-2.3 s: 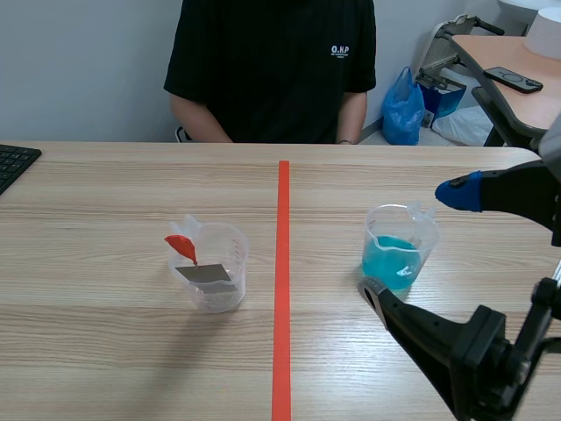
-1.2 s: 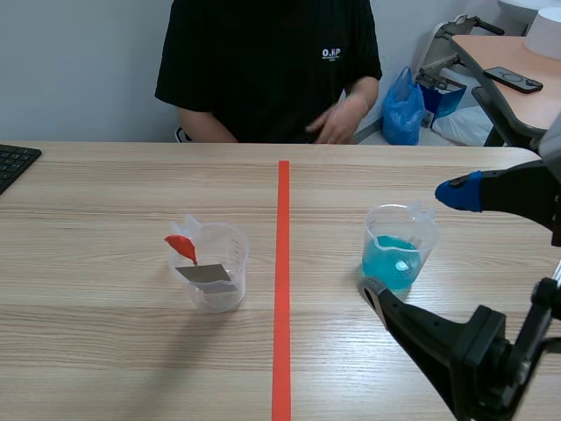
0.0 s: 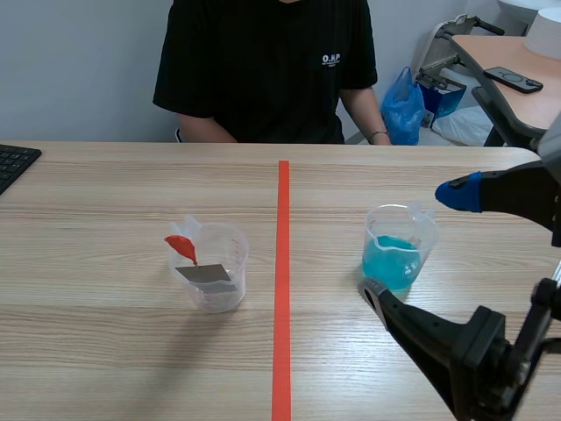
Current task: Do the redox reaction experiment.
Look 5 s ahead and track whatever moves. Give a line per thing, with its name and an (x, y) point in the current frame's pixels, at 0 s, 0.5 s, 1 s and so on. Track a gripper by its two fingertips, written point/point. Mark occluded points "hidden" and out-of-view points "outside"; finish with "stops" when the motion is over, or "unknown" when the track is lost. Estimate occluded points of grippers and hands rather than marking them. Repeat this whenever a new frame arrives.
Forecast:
robot's right gripper: (371, 281)/(441, 197) (372, 285)/(441, 199) (371, 288)/(439, 199) (368, 295)/(433, 203) (367, 295)/(433, 203) (367, 294)/(433, 203) (367, 294)/(433, 200) (339, 284)/(399, 178) (268, 302)/(322, 180) (213, 304)/(263, 199) (174, 297)/(216, 203)

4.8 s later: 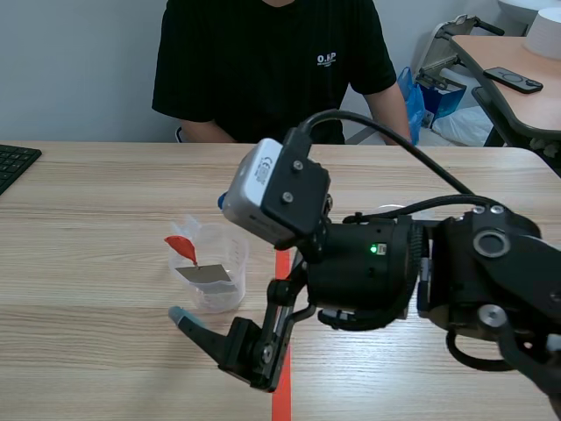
metal plate with red clip: (202, 275) (202, 275) (205, 268) (210, 253) (213, 236) (280, 192) (347, 148) (415, 133) (448, 127) (447, 123) (444, 125)
robot's right gripper: (177, 307)/(222, 207) (177, 259)/(209, 190) (178, 235)/(189, 210) (180, 215)/(181, 212) (191, 179)/(193, 177) (195, 98)/(197, 95) (327, 49)/(328, 47) (441, 36)/(442, 34) (476, 33)/(477, 32) (470, 28)/(471, 27) (466, 34)/(467, 33)

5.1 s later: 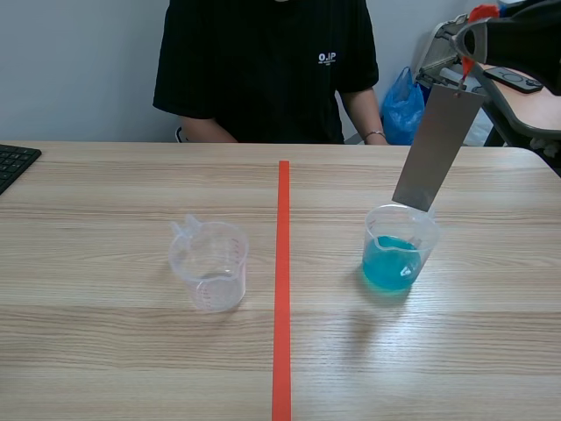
robot's left gripper: outside outside (83, 184)/(83, 184) (199, 146)/(199, 146) (280, 156)/(280, 156) (342, 165)/(342, 165) (348, 166)/(348, 166) (348, 166)/(348, 166) (348, 166)/(348, 166) (366, 167)/(366, 167) (373, 170)/(373, 170)

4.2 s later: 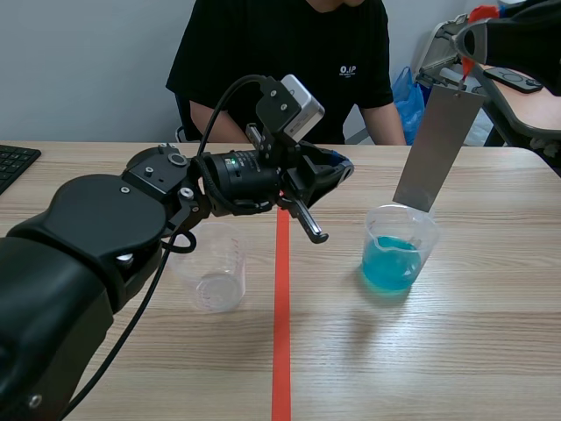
metal plate with red clip: (444, 125) (444, 125) (444, 125) (444, 125) (444, 125) (444, 125) (427, 141) (413, 182) (403, 213) (401, 219) (401, 219)
robot's left gripper: (348, 166)/(348, 166) (374, 169)/(374, 169) (373, 170)/(373, 170) (369, 170)/(369, 170) (237, 127)/(237, 127) (5, 203)/(5, 203) outside outside outside outside outside
robot's right gripper: (466, 34)/(467, 33) (466, 34)/(467, 33) (466, 34)/(467, 33) (466, 34)/(467, 33) (466, 34)/(467, 33) (466, 34)/(467, 33) (444, 56)/(445, 55) (428, 109)/(429, 108) (402, 158)/(403, 157) stops

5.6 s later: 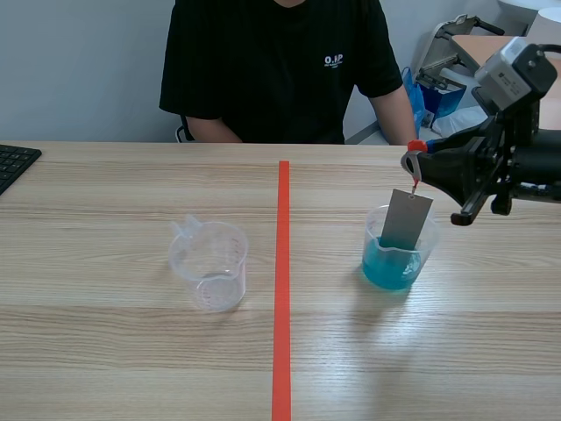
metal plate with red clip: (405, 218) (410, 184) (420, 145) (430, 111) stops
robot's left gripper: outside outside outside outside outside outside outside (103, 183)/(103, 183) (216, 143)/(216, 143) (321, 150)/(321, 150) (345, 153)/(345, 153)
robot's right gripper: (406, 159)/(408, 158) (420, 116)/(421, 115) (437, 58)/(438, 56) (452, 7)/(453, 6) (452, 9)/(453, 7) (452, 9)/(453, 7) (452, 11)/(453, 9) stops

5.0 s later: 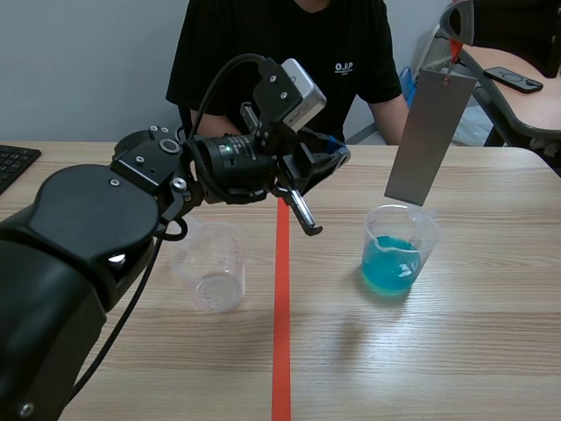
metal plate with red clip: (432, 115) (432, 115) (432, 115) (432, 115) (432, 115) (433, 116) (433, 117) (433, 117) (432, 128) (425, 155) (416, 185)
robot's left gripper: (345, 153)/(345, 153) (359, 159)/(359, 159) (359, 159)/(359, 159) (359, 159)/(359, 159) (353, 161)/(353, 161) (258, 158)/(258, 158) (118, 211)/(118, 211) (28, 341)/(28, 341) outside outside outside
robot's right gripper: (451, 13)/(453, 12) (451, 13)/(453, 12) (451, 13)/(453, 12) (451, 13)/(453, 12) (451, 13)/(453, 12) (451, 13)/(453, 12) (451, 15)/(452, 14) (451, 16)/(452, 14) (450, 24)/(451, 22) (439, 61)/(441, 60) (430, 103)/(432, 102)

